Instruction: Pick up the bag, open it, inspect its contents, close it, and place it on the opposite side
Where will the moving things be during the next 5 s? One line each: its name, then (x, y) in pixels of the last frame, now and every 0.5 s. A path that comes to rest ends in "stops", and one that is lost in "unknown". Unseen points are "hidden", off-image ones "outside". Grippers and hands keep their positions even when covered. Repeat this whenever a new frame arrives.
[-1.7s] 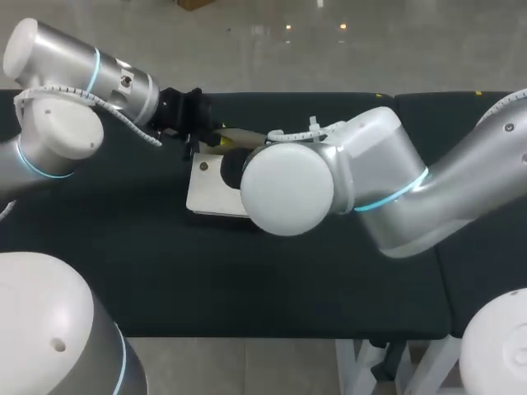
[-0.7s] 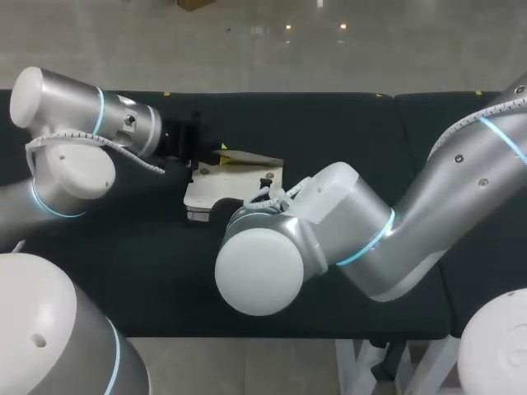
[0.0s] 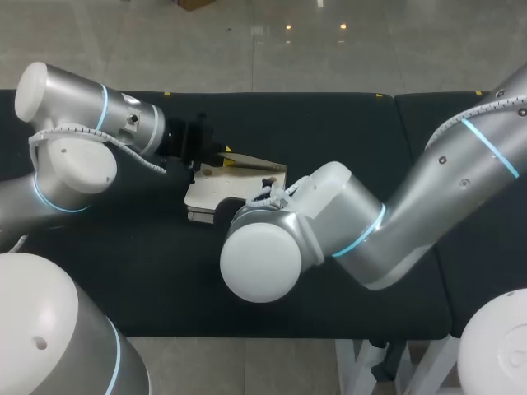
robot's left gripper: (229, 158) (230, 159) (225, 169) (221, 158) (223, 169) (217, 181) (218, 175) (223, 175) (217, 179) (224, 177) (224, 175)

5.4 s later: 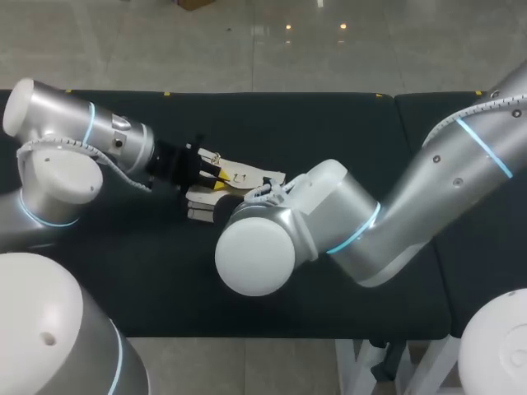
robot's left gripper: (223, 180) (218, 181) (218, 172) (217, 180) (208, 175) (198, 165) (184, 161) (188, 157) (185, 141) (187, 138) (194, 143)
robot's right gripper: (262, 208) (260, 207) (261, 208) (261, 208) (260, 207) (258, 209) (269, 188) (276, 182) (301, 144) (303, 138) (301, 147)

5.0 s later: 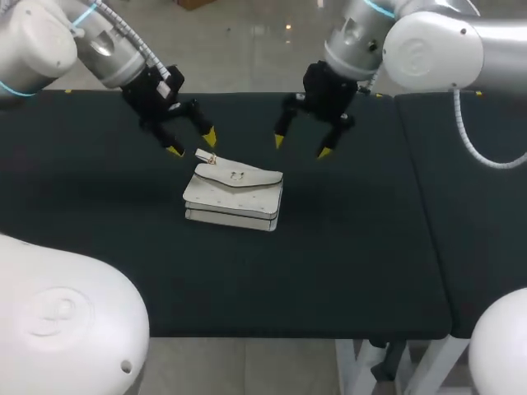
robot's left gripper: (194, 143) (190, 148) (186, 155) (191, 156) (188, 157) (196, 167) (197, 173) (198, 175) stops
robot's right gripper: (301, 147) (300, 153) (294, 167) (286, 171) (282, 177) (277, 178) (276, 180) (277, 184) stops

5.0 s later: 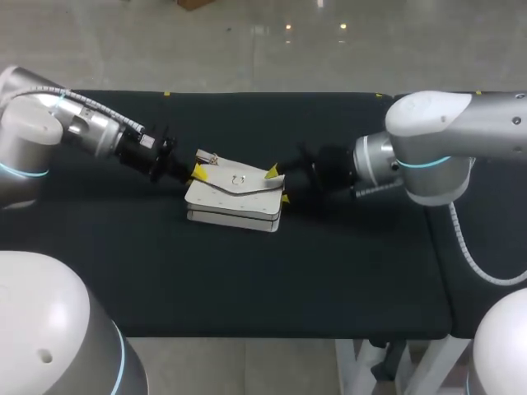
white handbag: (236, 196) (234, 193) (235, 194) (234, 194) (229, 194) (221, 187) (190, 174) (172, 167) (156, 158) (123, 138) (101, 127)
robot's left gripper: (200, 177) (198, 178) (193, 178) (193, 187) (188, 188) (184, 184) (145, 164) (131, 156) (116, 146) (78, 132) (58, 125)
robot's right gripper: (275, 187) (275, 191) (285, 183) (305, 174) (311, 169) (318, 165) (366, 144) (380, 138) (398, 130) (422, 120) (430, 116)

